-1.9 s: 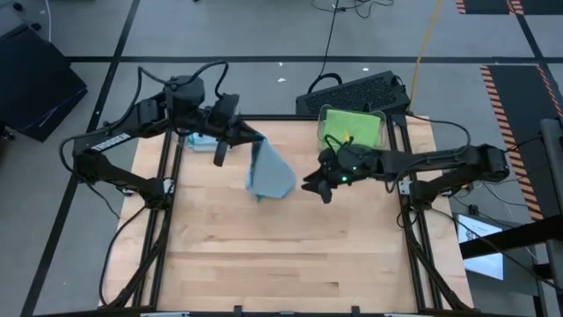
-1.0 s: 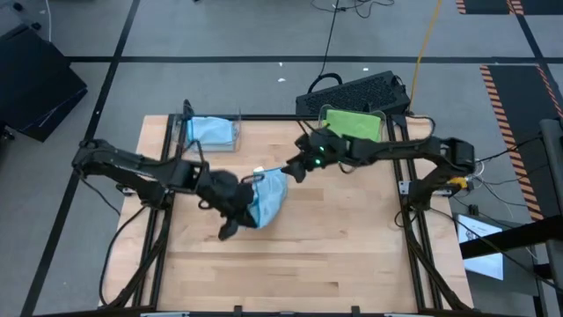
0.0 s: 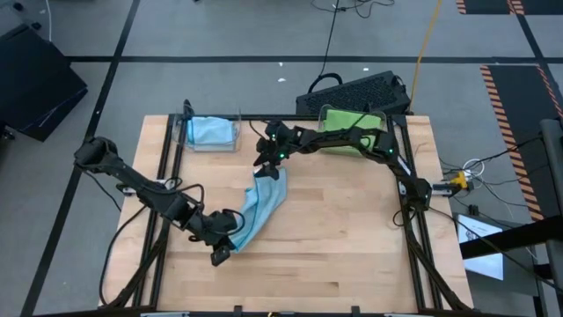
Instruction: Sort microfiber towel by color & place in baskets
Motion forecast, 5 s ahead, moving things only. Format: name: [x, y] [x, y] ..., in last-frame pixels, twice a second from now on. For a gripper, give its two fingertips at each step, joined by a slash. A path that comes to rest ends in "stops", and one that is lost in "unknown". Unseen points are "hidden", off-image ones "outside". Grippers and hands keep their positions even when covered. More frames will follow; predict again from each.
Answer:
light blue microfiber towel: [259, 208] [259, 208] [259, 208] [261, 205] [262, 202] [267, 202] [276, 208] stops
robot's left gripper: [234, 249]/[234, 249] [233, 248]/[233, 249] [232, 249]/[232, 249] [231, 247]/[231, 247] [236, 234]/[236, 234] [240, 208]/[240, 209] [247, 219]/[247, 220] [249, 215]/[249, 215] stops
robot's right gripper: [254, 175]/[254, 165] [256, 179]/[254, 169] [256, 182]/[253, 173] [253, 180]/[253, 180] [265, 165]/[265, 164] [294, 184]/[294, 184] [318, 223]/[318, 223] [325, 233]/[321, 222] [326, 235]/[318, 227] [323, 229]/[317, 225] [321, 222]/[321, 222]

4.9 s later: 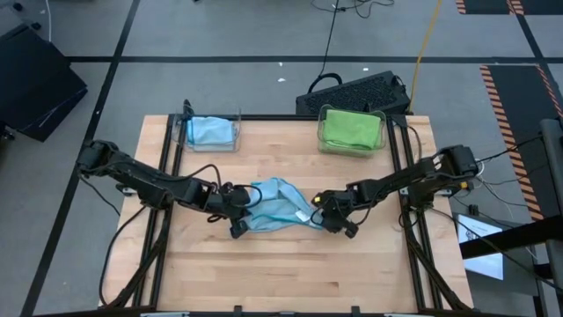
light blue microfiber towel: [277, 208] [291, 210] [304, 162] [291, 156] [291, 194] [297, 189] [275, 162] [287, 199] [300, 180] [287, 190] [286, 199]
robot's left gripper: [250, 213]/[250, 214] [266, 203]/[266, 203] [266, 130]/[267, 131] [249, 155]/[249, 156] [240, 209]/[240, 210] [249, 193]/[249, 194] [230, 163]/[230, 163] [228, 209]/[228, 209] [232, 205]/[232, 205] [234, 203]/[234, 203] [227, 198]/[227, 198]
robot's right gripper: [321, 226]/[321, 226] [325, 205]/[325, 204] [341, 129]/[341, 129] [334, 155]/[334, 155] [345, 199]/[345, 199] [334, 157]/[334, 157] [334, 150]/[334, 150] [345, 201]/[345, 201] [338, 131]/[338, 131] [331, 180]/[331, 180] [336, 188]/[336, 188]

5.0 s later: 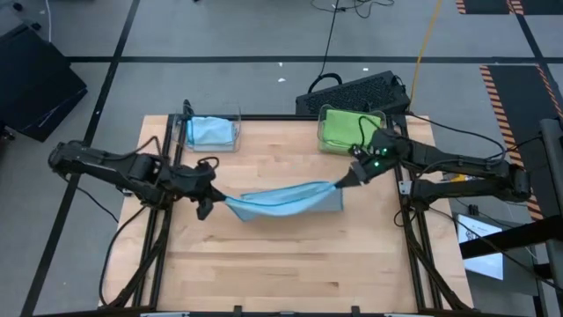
light blue microfiber towel: [286, 199] [280, 167] [274, 151] [275, 174] [277, 166] [277, 182] [278, 197] [276, 212] [268, 220] stops
robot's left gripper: [227, 198]/[227, 198] [218, 167]/[218, 167] [220, 140]/[221, 140] [219, 153]/[219, 153] [218, 156]/[218, 156] [210, 188]/[210, 188] [210, 213]/[210, 213] [216, 227]/[216, 228] [212, 233]/[215, 238] [240, 221]/[243, 227] [269, 213]/[271, 218]
robot's right gripper: [336, 188]/[336, 188] [330, 126]/[330, 126] [332, 127]/[332, 127] [332, 145]/[332, 145] [334, 138]/[334, 138] [331, 179]/[331, 179] [333, 204]/[333, 204] [336, 226]/[337, 226] [334, 213]/[340, 218] [330, 214]/[338, 220] [318, 213]/[326, 219]

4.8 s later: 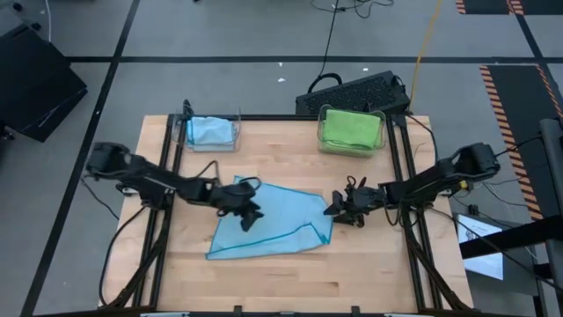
robot's left gripper: [260, 210]/[263, 216] [271, 222]/[272, 226] [271, 220]/[272, 223] [272, 209]/[273, 212] [289, 206]/[290, 209] [313, 200]/[314, 204] [310, 213]/[310, 216] [310, 205]/[310, 209] [270, 206]/[271, 210] [241, 239]/[242, 242] [255, 229]/[256, 232]
robot's right gripper: [324, 214]/[331, 220] [316, 195]/[322, 202] [314, 172]/[319, 180] [315, 173]/[320, 180] [321, 183]/[329, 190] [314, 186]/[322, 193] [305, 178]/[312, 186] [302, 167]/[307, 174] [314, 184]/[317, 186] [317, 210]/[317, 204] [306, 226]/[303, 216]

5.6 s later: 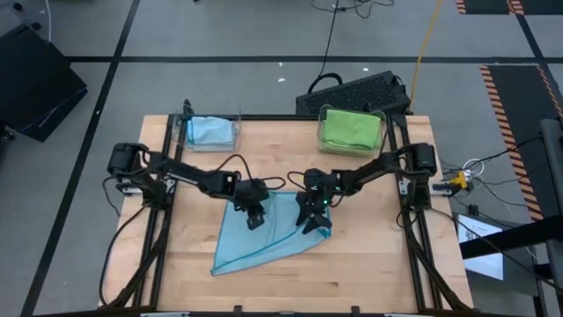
light blue microfiber towel: [266, 226] [268, 223] [270, 221] [271, 219] stops
robot's left gripper: [264, 210]/[265, 214] [264, 210]/[265, 213] [272, 200]/[274, 203] [263, 219]/[267, 232] [259, 227]/[260, 240] [267, 229]/[267, 239] [266, 232]/[266, 232] [264, 230]/[264, 230] stops
robot's right gripper: [302, 233]/[297, 226] [302, 233]/[301, 232] [302, 221]/[302, 221] [311, 219]/[311, 219] [313, 223]/[313, 223] [313, 223]/[313, 223] [312, 222]/[312, 222] [316, 220]/[315, 212] [330, 232]/[327, 221] [326, 232]/[324, 222] [325, 233]/[323, 226]

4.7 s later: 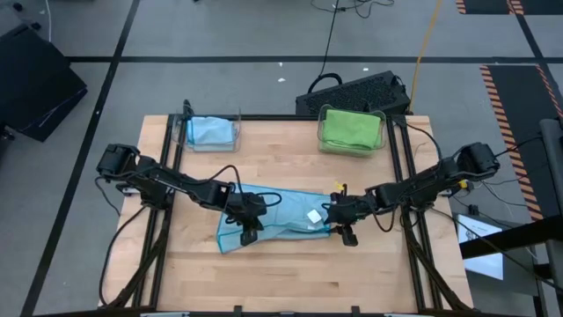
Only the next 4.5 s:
robot's left gripper: [263, 229]/[263, 229] [262, 229]/[263, 229] [262, 229]/[262, 229] [259, 226]/[261, 230] [228, 227]/[230, 237] [224, 233]/[223, 245] [227, 232]/[227, 239] [226, 237]/[226, 242] [229, 241]/[229, 241] [239, 231]/[240, 233]
robot's right gripper: [326, 232]/[324, 225] [324, 231]/[322, 225] [322, 229]/[321, 227] [327, 229]/[327, 229] [330, 228]/[330, 228] [330, 228]/[330, 228] [330, 227]/[330, 227] [330, 227]/[330, 227] [333, 227]/[333, 227] [340, 225]/[340, 225]

